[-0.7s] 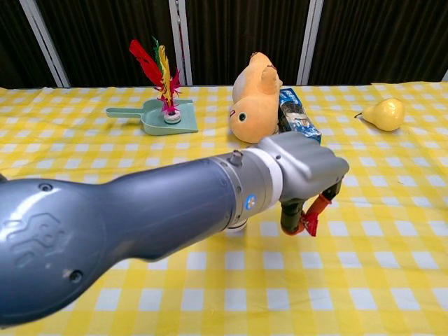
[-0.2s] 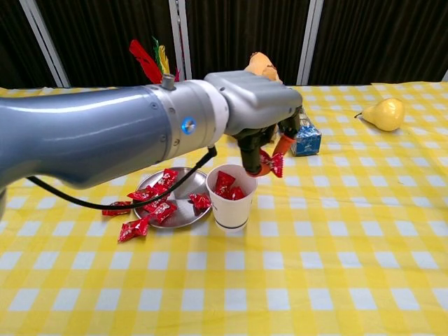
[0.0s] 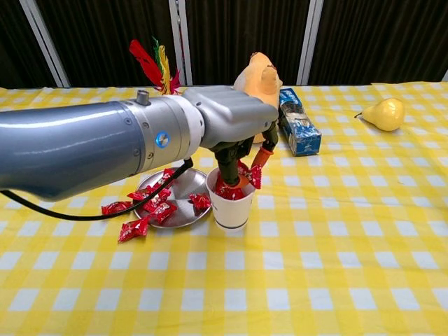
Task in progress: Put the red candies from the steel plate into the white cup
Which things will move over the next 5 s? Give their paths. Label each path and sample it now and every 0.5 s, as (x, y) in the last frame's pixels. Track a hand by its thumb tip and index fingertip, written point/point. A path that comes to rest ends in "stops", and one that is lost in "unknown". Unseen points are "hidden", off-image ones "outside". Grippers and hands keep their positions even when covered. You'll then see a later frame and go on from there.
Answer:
red wrapped candy: (249, 174) (235, 187) (228, 192) stops
red wrapped candy: (134, 229) (134, 229) (134, 229) (134, 229) (134, 229) (134, 230) (134, 234) (138, 214) (172, 164) (226, 163) (230, 178)
left robot hand: (246, 181)/(255, 168) (231, 175)/(251, 145) (168, 181)/(192, 145) (112, 214)/(132, 180) (108, 239)/(125, 211) (117, 244)/(129, 222) (128, 244)/(137, 226) (134, 220)/(140, 207) (167, 170)/(172, 158) (220, 169)/(226, 153) (212, 179)/(220, 151)

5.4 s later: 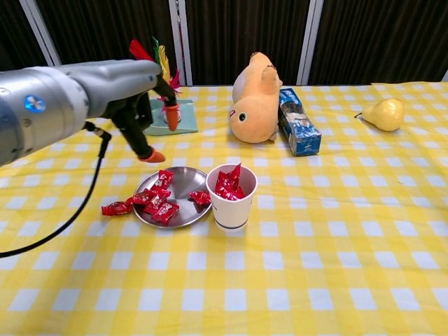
red wrapped candy: (117, 209) (117, 209) (117, 209) (117, 209) (119, 205) (129, 172) (227, 165) (237, 174) (237, 186) stops
left robot hand: (165, 159)/(173, 129) (93, 204)/(102, 178) (94, 219)/(101, 196) (113, 221)/(119, 202) (121, 213)/(124, 200) (132, 179)/(134, 167) (226, 173)/(230, 158) (238, 181)/(242, 162) (224, 180)/(234, 143) (131, 164)/(145, 125) (7, 161)/(31, 100)

